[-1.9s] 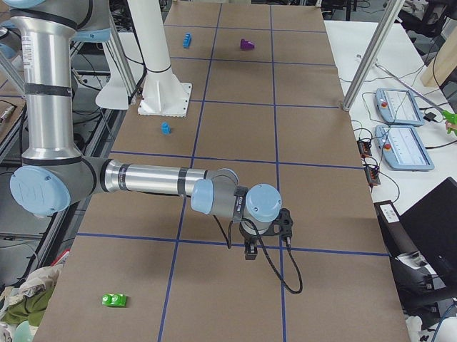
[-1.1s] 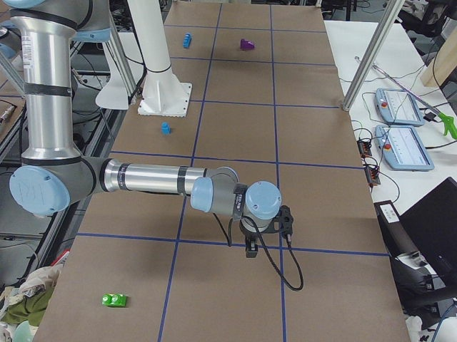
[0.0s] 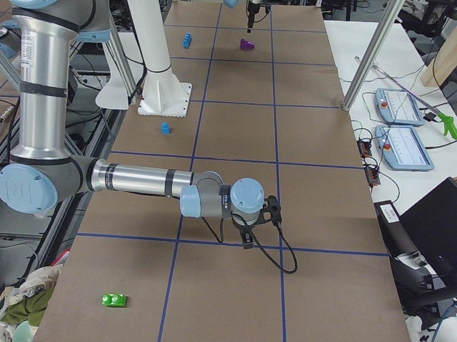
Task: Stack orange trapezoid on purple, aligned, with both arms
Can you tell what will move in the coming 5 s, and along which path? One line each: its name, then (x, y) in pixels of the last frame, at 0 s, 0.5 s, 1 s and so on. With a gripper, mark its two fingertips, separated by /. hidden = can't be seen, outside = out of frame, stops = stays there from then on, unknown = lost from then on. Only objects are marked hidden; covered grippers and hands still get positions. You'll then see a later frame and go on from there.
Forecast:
purple trapezoid block: (247, 45) (247, 45) (247, 45) (248, 47) (249, 50) (250, 54) (251, 63) (251, 80) (251, 96) (251, 101) (251, 101)
robot's left gripper: (249, 26)/(248, 33) (245, 35)/(244, 42) (244, 39)/(244, 46) (243, 41)/(243, 47) (245, 43)/(244, 46) (250, 46)/(249, 48) (244, 68)/(242, 71) (247, 95)/(247, 99) (247, 100)/(247, 104) stops

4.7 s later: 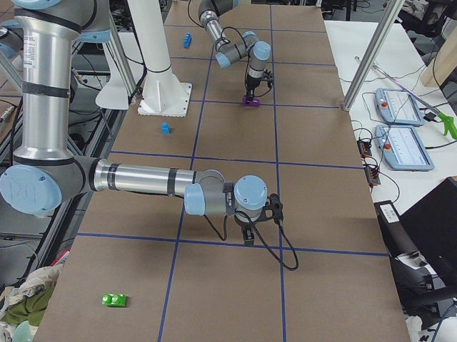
orange trapezoid block: hidden hidden (232, 194) (232, 194) (232, 194) (232, 194) (235, 188) (238, 181) (242, 159) (245, 123) (248, 88)
robot's left gripper: (246, 100)/(246, 104) (246, 96)/(246, 106) (251, 89)/(252, 99) (252, 87)/(253, 96) (252, 87)/(253, 96) (252, 87)/(253, 96) (251, 87)/(253, 97) (253, 84)/(255, 93) (252, 70)/(252, 78) (249, 56)/(246, 63) (248, 54)/(246, 61)
robot's right gripper: (243, 213)/(247, 238) (242, 213)/(246, 238) (244, 198)/(246, 221) (243, 185)/(243, 204) (238, 179)/(237, 197) (232, 183)/(232, 200) (229, 186)/(229, 203) (230, 187)/(230, 193) (244, 153)/(244, 159) (246, 102)/(246, 107) (245, 87)/(244, 91)

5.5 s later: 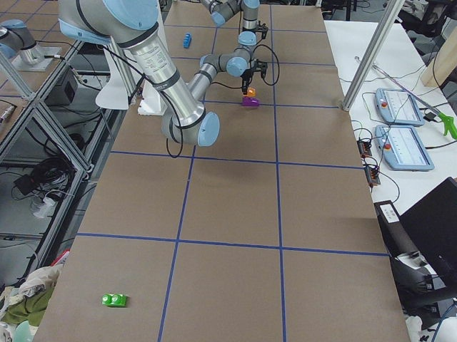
robot's left gripper: (248, 54)/(245, 62) (248, 54)/(245, 62) (248, 54)/(245, 62) (248, 54)/(245, 62) (248, 54)/(245, 62) (248, 55)/(245, 62) (249, 53)/(246, 60) (255, 40)/(252, 48) (259, 19)/(254, 25) (255, 8)/(252, 13) (253, 6)/(251, 11)
robot's right gripper: (246, 90)/(245, 95) (245, 93)/(245, 98) (243, 95)/(243, 99) (243, 95)/(243, 100) (242, 96)/(242, 100) (244, 92)/(243, 100) (249, 81)/(248, 93) (256, 115)/(256, 129) (259, 167)/(262, 188) (251, 208)/(254, 232) (248, 213)/(250, 238)

